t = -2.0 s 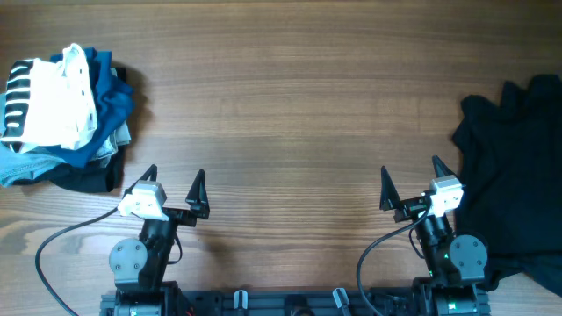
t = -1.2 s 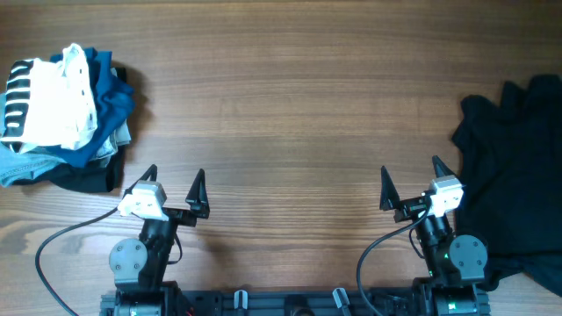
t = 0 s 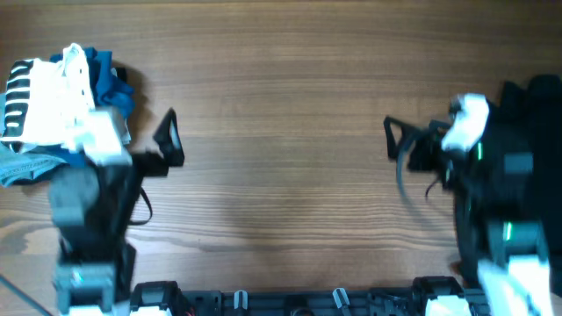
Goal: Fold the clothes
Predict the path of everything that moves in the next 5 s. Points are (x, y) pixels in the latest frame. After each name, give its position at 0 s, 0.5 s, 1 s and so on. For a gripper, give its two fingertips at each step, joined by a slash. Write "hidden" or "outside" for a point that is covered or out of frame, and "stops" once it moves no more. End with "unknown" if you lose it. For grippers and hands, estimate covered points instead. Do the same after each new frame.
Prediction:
black t-shirt: (520, 183) (520, 183) (519, 183) (518, 183) (418, 156) (404, 158) (404, 158) (318, 156) (296, 155) (304, 150) (353, 126)
robot's left gripper: (114, 111)/(168, 109) (139, 88)/(186, 81) (144, 87)/(190, 82) (144, 88)/(190, 82) (144, 87)/(190, 81) (215, 91)/(247, 96) (259, 116)/(265, 118) (155, 146)/(155, 145) (130, 131)/(150, 119) (132, 121)/(153, 107) (193, 90)/(222, 90)
robot's right gripper: (389, 118)/(430, 123) (437, 74)/(469, 92) (444, 119)/(465, 134) (451, 126)/(451, 126) (274, 138)/(283, 137) (365, 70)/(388, 76) (401, 90)/(428, 101) (404, 109)/(427, 120) (393, 156)/(414, 163) (397, 129)/(398, 129) (461, 59)/(483, 73)

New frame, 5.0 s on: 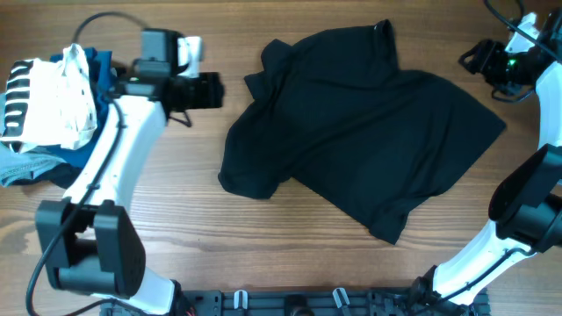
black t-shirt: (353, 126) (353, 126) (353, 126) (268, 118) (268, 118) (293, 118) (302, 120) (302, 120) (309, 121) (325, 124) (337, 130)
robot's left gripper: (193, 90)/(222, 90) (237, 91)/(259, 97) (245, 98)/(245, 98) (160, 104)/(163, 103) (152, 97)/(177, 89) (135, 83)/(165, 74) (135, 94)/(169, 83) (134, 94)/(170, 83) (134, 94)/(170, 83) (134, 98)/(171, 87) (151, 91)/(186, 82)
robot's right gripper: (461, 59)/(483, 73) (423, 59)/(447, 67) (416, 82)/(440, 91) (407, 119)/(428, 133) (353, 157)/(374, 166) (407, 148)/(407, 148) (419, 149)/(440, 165) (366, 188)/(391, 191) (399, 191)/(399, 191) (462, 198)/(462, 199) (468, 171)/(484, 197)

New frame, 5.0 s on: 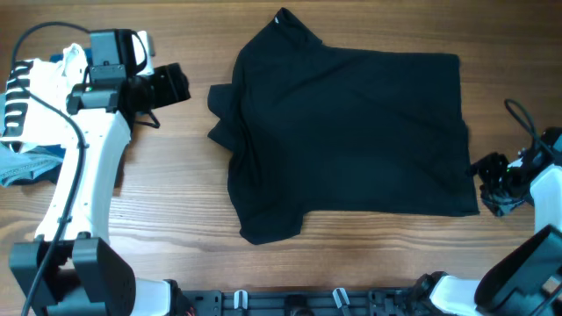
black t-shirt: (337, 130) (339, 130) (307, 134) (284, 137) (297, 138) (310, 140) (318, 140) (318, 140) (318, 140) (302, 148) (295, 151)
robot's left gripper: (151, 91)/(186, 82) (231, 99)/(247, 101) (220, 114)/(220, 114) (173, 117)/(196, 111) (184, 91)/(211, 88) (190, 78)/(219, 80) (214, 85)/(236, 89) (196, 117)/(215, 117) (183, 149)/(202, 145) (162, 175)/(166, 173) (163, 156)/(180, 148)
robot's right gripper: (468, 171)/(484, 197) (439, 133)/(456, 149) (423, 134)/(441, 147) (425, 119)/(444, 131) (384, 111)/(396, 117) (442, 132)/(445, 135) (432, 114)/(457, 133) (414, 124)/(438, 141) (413, 125)/(437, 142) (414, 125)/(437, 142) (420, 127)/(445, 144)

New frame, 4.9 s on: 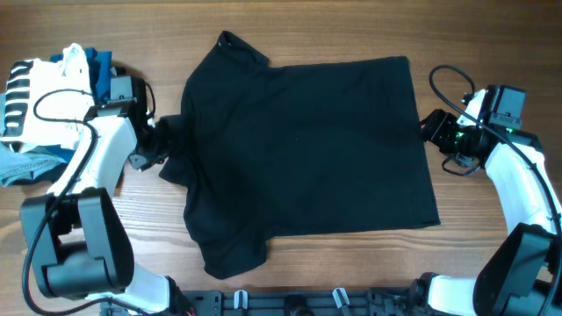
black t-shirt: (295, 151) (295, 151) (293, 150) (292, 148) (289, 149) (279, 153) (277, 154) (286, 154) (298, 154) stops
robot's left gripper: (156, 160)/(177, 149) (176, 148)/(176, 148) (160, 147)/(168, 144) (159, 156)/(169, 152) (164, 161)/(164, 161) (141, 162)/(141, 162) (140, 160)/(140, 160) (138, 164)/(138, 164) (136, 160)/(152, 152) (177, 171)/(188, 166) (184, 214)/(198, 205)
robot's right gripper: (419, 126)/(444, 144) (420, 129)/(444, 147) (420, 128)/(444, 146) (420, 128)/(444, 146) (420, 128)/(445, 146) (417, 133)/(436, 147) (391, 135)/(392, 136) (424, 141)/(424, 141) (428, 133)/(443, 147) (443, 137)/(463, 157) (444, 143)/(466, 166)

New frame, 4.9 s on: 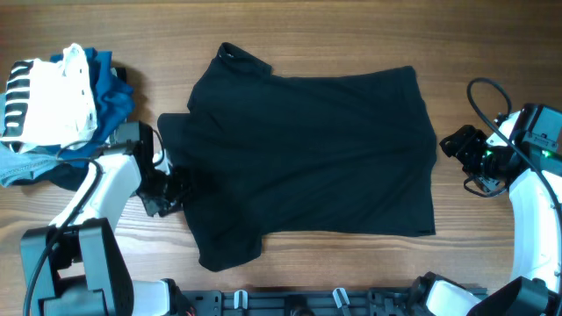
black t-shirt: (298, 154) (298, 154) (299, 154) (297, 152) (296, 147) (295, 145) (295, 146) (295, 146) (298, 150) (297, 143) (297, 136)
robot's left gripper: (183, 206)/(196, 198) (193, 209)/(193, 209) (200, 197)/(200, 196) (199, 201)/(199, 201) (193, 185)/(201, 178) (198, 221)/(210, 211) (192, 242)/(208, 231) (211, 241)/(212, 241) (194, 226)/(194, 226) (192, 198)/(192, 198) (188, 174)/(196, 168)
robot's right gripper: (444, 143)/(466, 166) (441, 145)/(464, 170) (411, 193)/(431, 220) (418, 211)/(418, 212) (428, 175)/(428, 175) (427, 171)/(428, 171) (427, 170)/(428, 171) (427, 170)/(428, 170) (421, 209)/(422, 210) (422, 186)/(422, 186) (417, 164)/(424, 175)

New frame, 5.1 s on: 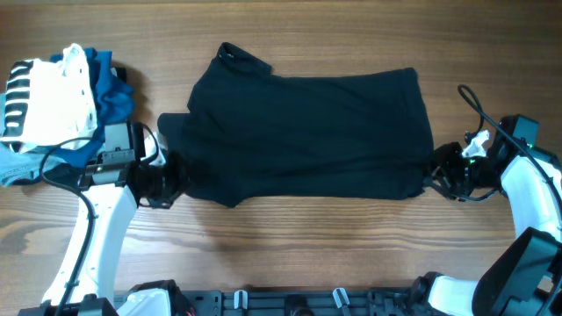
robot's left gripper: (188, 185)/(199, 177) (176, 192)/(193, 182) (179, 184)/(191, 178) (191, 184)/(191, 184) (190, 159)/(190, 159) (190, 161)/(190, 161) (191, 164)/(191, 164) (189, 164)/(189, 164) (189, 164)/(189, 164) (189, 164)/(189, 164) (187, 180)/(187, 180)
robot's right gripper: (415, 162)/(425, 179) (415, 162)/(428, 182) (416, 163)/(430, 183) (418, 164)/(432, 184) (409, 189)/(423, 204) (409, 183)/(416, 192) (417, 184)/(418, 184) (414, 179)/(427, 193) (405, 183)/(411, 192) (408, 187)/(408, 187) (425, 189)/(425, 189)

